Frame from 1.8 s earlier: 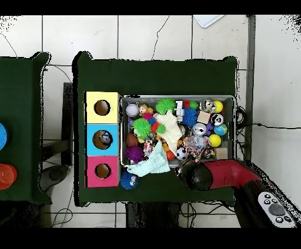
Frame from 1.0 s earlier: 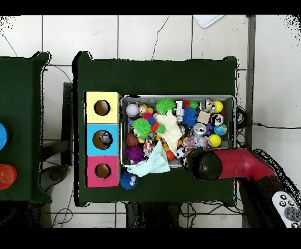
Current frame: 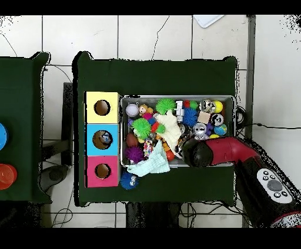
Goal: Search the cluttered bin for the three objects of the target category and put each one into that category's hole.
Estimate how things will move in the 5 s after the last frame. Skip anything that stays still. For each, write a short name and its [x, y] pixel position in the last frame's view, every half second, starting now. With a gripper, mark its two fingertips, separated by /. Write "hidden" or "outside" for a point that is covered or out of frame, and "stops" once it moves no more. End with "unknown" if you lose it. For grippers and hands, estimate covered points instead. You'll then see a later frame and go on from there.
silver drink can: [207, 106] [207, 106] [207, 106] [207, 106] [207, 106] [207, 106] [207, 106] [207, 106] [207, 106] [208, 105] [215, 104]
wooden cube: [204, 117] [204, 117] [204, 117] [204, 117] [204, 117] [204, 117] [204, 117] [204, 117] [204, 117] [205, 117] [206, 111]
gripper: [182, 144]/[189, 139] [181, 141]/[187, 135] [188, 140]/[195, 135] [191, 142]/[198, 137] [191, 144]/[198, 139] [192, 144]/[199, 138] [192, 142]/[198, 135] [197, 137]/[203, 131] [203, 134]/[210, 127] [203, 138]/[209, 133] [203, 138]/[210, 133]

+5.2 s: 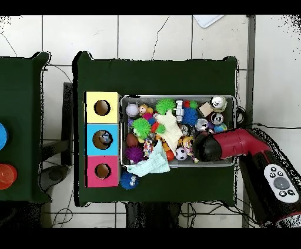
gripper: [203, 134]/[203, 134] [201, 131]/[201, 131] [201, 131]/[201, 131] [200, 135]/[206, 129] [200, 136]/[206, 131] [199, 136]/[207, 131] [201, 136]/[209, 132] [202, 135]/[210, 131] [202, 135]/[209, 132] [201, 134]/[207, 131] [195, 131]/[195, 131]

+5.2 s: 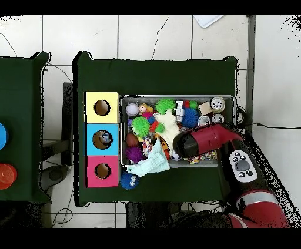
gripper: [195, 133]/[195, 133] [196, 140]/[197, 139] [194, 151]/[201, 146] [198, 159]/[206, 154] [193, 154]/[200, 150] [192, 154]/[199, 149] [192, 154]/[198, 149] [190, 157]/[197, 153] [187, 156]/[195, 151] [185, 157]/[193, 153] [188, 163]/[196, 158]

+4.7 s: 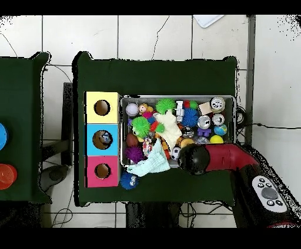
gripper: [186, 160]/[194, 156] [190, 163]/[198, 159] [188, 162]/[196, 157] [185, 158]/[193, 153] [192, 146]/[199, 141] [195, 136]/[202, 130] [196, 132]/[203, 126] [200, 131]/[206, 125] [199, 133]/[205, 126] [199, 139]/[204, 133] [201, 150]/[208, 145]

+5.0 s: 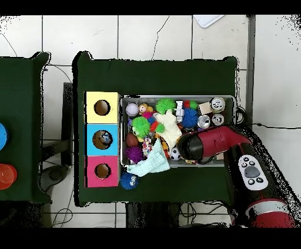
multicolored patterned cloth: [197, 156] [197, 156] [197, 156] [197, 156] [196, 155] [194, 154] [194, 152] [193, 151] [192, 151] [189, 150] [187, 150]
crumpled clear plastic: hidden hidden hidden [202, 140] [202, 138] [200, 134] [198, 133] [198, 133] [198, 133] [192, 131] [189, 129]
toy hamburger: hidden [186, 145] [187, 145] [187, 145] [187, 145] [187, 144] [187, 142] [186, 142] [184, 141] [179, 140] [176, 139]
green spiky ball: [141, 126] [141, 126] [141, 126] [141, 126] [141, 126] [140, 126] [140, 126] [140, 126] [139, 124] [135, 121] [132, 119]
gripper: [200, 146]/[206, 140] [204, 158]/[211, 152] [203, 155]/[209, 150] [203, 152]/[209, 148] [203, 152]/[209, 148] [200, 148]/[206, 143] [199, 143]/[206, 139] [199, 143]/[207, 138] [198, 141]/[206, 137] [194, 140]/[201, 136] [186, 140]/[194, 136]

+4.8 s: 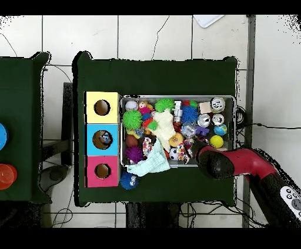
multicolored patterned cloth: [187, 150] [187, 149] [184, 148] [181, 146] [180, 145] [180, 144] [180, 144] [180, 144] [180, 144] [181, 141] [181, 141]
crumpled clear plastic: [189, 130] [189, 127] [187, 124] [182, 121] [180, 120] stops
gripper: [187, 140]/[194, 136] [188, 138]/[195, 133] [183, 138]/[190, 132] [174, 136]/[181, 129] [171, 130]/[178, 124] [168, 131]/[174, 124] [166, 134]/[171, 127] [170, 139]/[173, 131] [178, 141]/[183, 134] [177, 127]/[184, 121] [174, 127]/[182, 123]

